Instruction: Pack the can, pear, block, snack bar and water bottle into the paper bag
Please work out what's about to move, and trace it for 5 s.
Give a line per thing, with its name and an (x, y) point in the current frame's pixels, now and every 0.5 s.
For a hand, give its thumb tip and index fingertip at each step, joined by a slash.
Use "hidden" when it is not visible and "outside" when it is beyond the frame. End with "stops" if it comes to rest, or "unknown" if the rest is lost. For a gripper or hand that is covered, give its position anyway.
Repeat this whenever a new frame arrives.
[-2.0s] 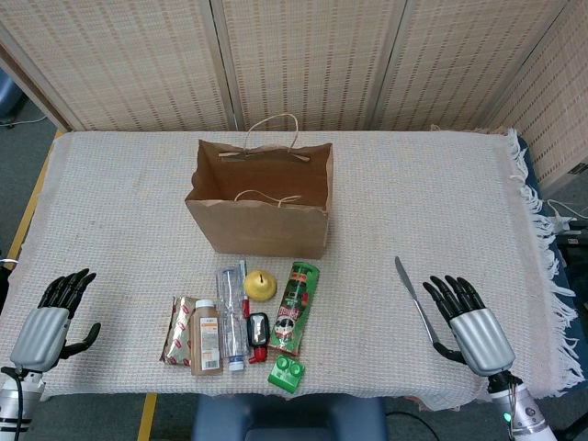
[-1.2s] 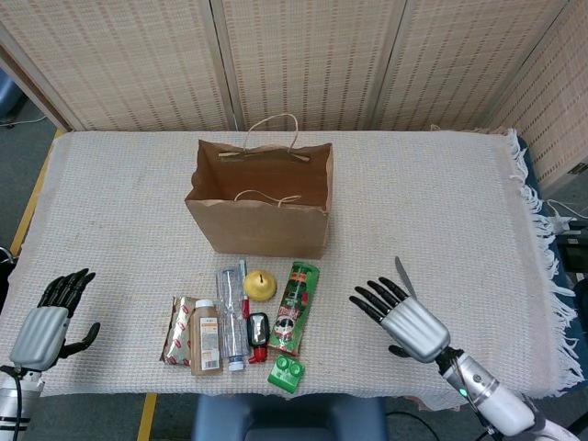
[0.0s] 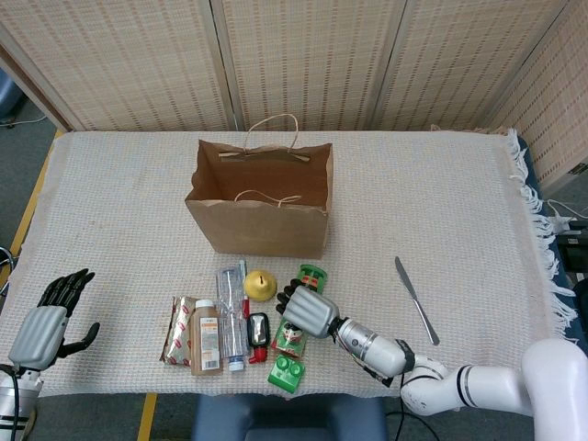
green chip can: (300, 310) (297, 314) (253, 256) (250, 186) (266, 187) hidden (281, 196) (288, 201) stops
yellow pear: (260, 285) (260, 285) hidden (260, 285) (260, 285) (260, 285) (260, 285) (260, 285) (260, 285) (257, 286) (241, 283)
right robot hand: (296, 323)/(277, 308) (294, 329)/(274, 308) (259, 283)/(243, 244) (250, 206)/(249, 164) (260, 201)/(261, 158) (261, 202)/(254, 140) (285, 261)/(262, 204) (318, 319)/(277, 266) (266, 299)/(248, 265) (258, 298)/(245, 270) (250, 300)/(230, 264)

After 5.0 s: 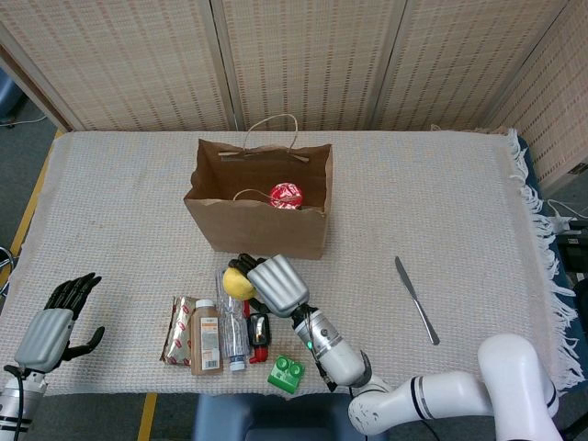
yellow pear: (241, 283) (247, 220) (273, 184) (268, 177) hidden hidden hidden hidden hidden hidden hidden
green toy block: (287, 373) (287, 373) (287, 373) (287, 373) (287, 373) (287, 373) (287, 373) hidden (288, 374) hidden (304, 309)
right robot hand: (250, 300)/(230, 264) (252, 244)/(238, 192) (279, 206)/(270, 145) (282, 196)/(276, 125) (294, 245)/(271, 177) (316, 332)/(268, 284) (308, 386)/(254, 358) (285, 390)/(248, 377) (285, 388)/(262, 377) (309, 381)/(282, 362) (306, 344)/(283, 323)

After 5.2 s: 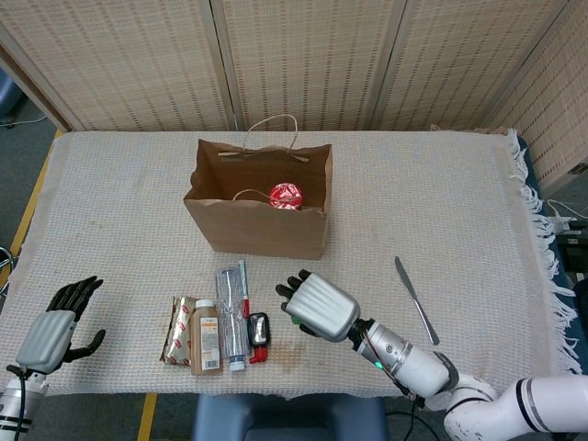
green toy block: (304, 309) (302, 206) (296, 176) hidden hidden hidden hidden hidden hidden hidden hidden
left robot hand: (104, 331)/(102, 280) (104, 331)/(103, 281) (104, 331)/(103, 280) (104, 331)/(103, 280) (106, 333)/(104, 281) (112, 338)/(115, 288) (124, 349)/(140, 303) (139, 371)/(161, 327) (157, 373)/(176, 328) (171, 365)/(188, 320) (171, 348)/(189, 314)
right robot hand: (301, 326)/(281, 306) (295, 224)/(284, 199) (287, 191)/(274, 151) (308, 210)/(294, 153) (356, 242)/(344, 172) (423, 310)/(422, 248) (433, 324)/(436, 264) stops

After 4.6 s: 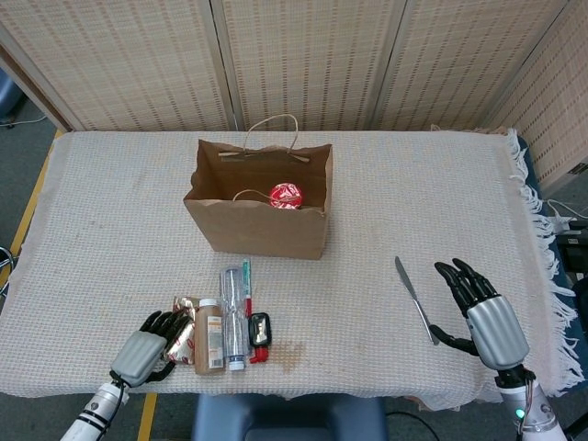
gold foil snack bar: (183, 331) (184, 319) (139, 260) (113, 190) (186, 178) (263, 181) (264, 179) hidden hidden hidden hidden
left robot hand: (174, 363)/(190, 319) (171, 344)/(189, 313) (131, 288)/(136, 254) (105, 222)/(105, 181) (170, 203)/(179, 167) (243, 196)/(258, 162) (252, 193)/(258, 139) (211, 202)/(213, 146) (131, 245)/(136, 203) (143, 293)/(172, 271) (219, 303)/(243, 296)
right robot hand: (431, 326)/(435, 265) (431, 326)/(436, 265) (431, 326)/(437, 264) (428, 328)/(434, 265) (426, 328)/(431, 264) (426, 327)/(430, 262) (428, 325)/(433, 260) (428, 326)/(431, 261) (424, 328)/(428, 264) (419, 329)/(421, 266) (419, 329)/(421, 265)

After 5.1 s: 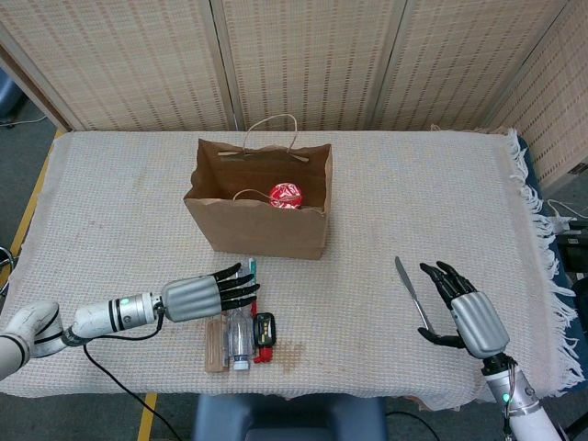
clear water bottle: (239, 316) (239, 316) (239, 316) (232, 325) (224, 331) (221, 309) (154, 239) (177, 181) (211, 151) (237, 169) (248, 178)
brown juice bottle: (217, 335) (217, 335) (217, 335) (202, 339) (193, 344) stops
left robot hand: (234, 305)/(256, 298) (248, 299)/(271, 292) (239, 293)/(261, 286) (226, 296)/(248, 291) (214, 300)/(235, 295) (199, 280)/(224, 266) (124, 241)/(143, 202) (133, 194)/(148, 150) (158, 165)/(172, 119) (192, 171)/(210, 127) (203, 173)/(222, 126)

